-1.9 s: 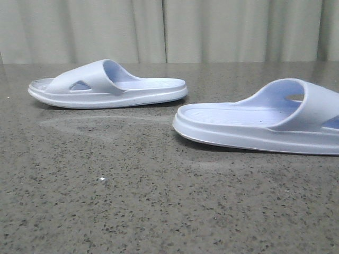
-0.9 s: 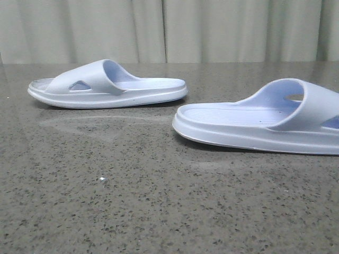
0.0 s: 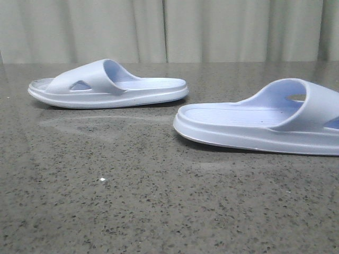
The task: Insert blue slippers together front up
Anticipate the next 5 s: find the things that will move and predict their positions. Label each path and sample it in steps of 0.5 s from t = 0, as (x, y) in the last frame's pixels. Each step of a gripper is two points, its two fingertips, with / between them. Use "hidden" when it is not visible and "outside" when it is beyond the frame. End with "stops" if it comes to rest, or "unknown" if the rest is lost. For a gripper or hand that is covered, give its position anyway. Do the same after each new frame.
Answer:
light blue slipper: (108, 89) (108, 89) (108, 89) (108, 89) (108, 89) (108, 89) (108, 89) (104, 86) (93, 75) (81, 55) (100, 28)
light blue slipper: (280, 122) (280, 122) (280, 122) (280, 122) (278, 122) (276, 122) (275, 122) (276, 118) (269, 82) (250, 16) (229, 4)
left gripper: outside outside outside outside outside (42, 72)/(27, 84) (48, 78)/(35, 92) (49, 74)/(38, 86) (35, 54)/(25, 64) (17, 23)/(6, 36) (27, 5)/(17, 17)

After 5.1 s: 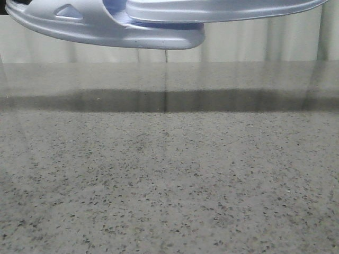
light blue slipper: (103, 22) (99, 43) (100, 54) (108, 49) (116, 44) (94, 88) (94, 95) (93, 101) stops
light blue slipper: (225, 1) (194, 29) (178, 42) (184, 35) (190, 29) (162, 78) (158, 77) (150, 75) stops
left gripper: (29, 2)/(19, 13) (44, 1)/(30, 12) (53, 3)/(38, 13) (53, 6)/(40, 17) (54, 10)/(42, 21) (39, 35)/(24, 53) outside outside outside outside outside
right gripper: outside outside (237, 35)/(244, 47) (237, 26)/(242, 47) (238, 17)/(239, 46) (264, 15)/(270, 35) outside outside outside outside outside

